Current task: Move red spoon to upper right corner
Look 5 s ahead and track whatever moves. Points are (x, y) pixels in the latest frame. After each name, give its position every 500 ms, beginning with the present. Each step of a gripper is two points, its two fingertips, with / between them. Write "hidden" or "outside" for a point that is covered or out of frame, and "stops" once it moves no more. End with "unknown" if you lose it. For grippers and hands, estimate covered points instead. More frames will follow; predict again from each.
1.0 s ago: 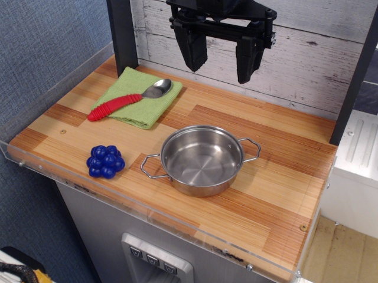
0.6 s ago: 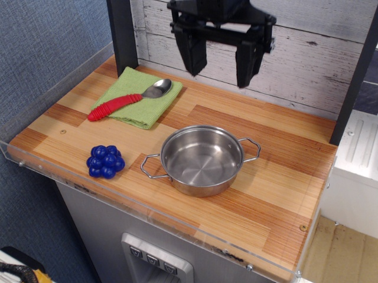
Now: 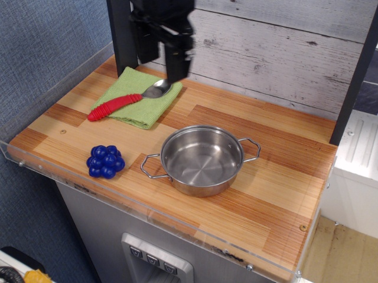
red-handled metal spoon: (131, 99) (131, 99) (131, 99) (130, 99) (130, 99) (129, 99) (126, 89) (125, 78) (131, 72) (177, 74) (218, 86)
black robot gripper: (149, 61)/(177, 81) (120, 63)/(139, 80) (114, 78)/(132, 95) (110, 91)/(127, 108) (114, 100)/(124, 110) (114, 102)/(123, 111) (111, 93)/(120, 101) (110, 82)/(119, 91) (115, 77)/(124, 85) (161, 79)/(168, 88) (203, 87)/(203, 97)

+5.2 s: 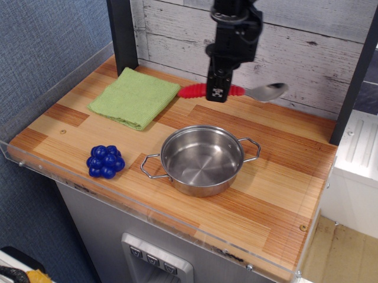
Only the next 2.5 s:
red-handled metal spoon: (233, 91) (262, 110) (270, 117) (273, 122) (272, 125) (272, 125)
black robot gripper: (219, 91)/(216, 101) (247, 109)/(243, 118) (256, 116)/(251, 125) (262, 116)/(253, 131) (267, 112)/(252, 135) (269, 86)/(253, 110)

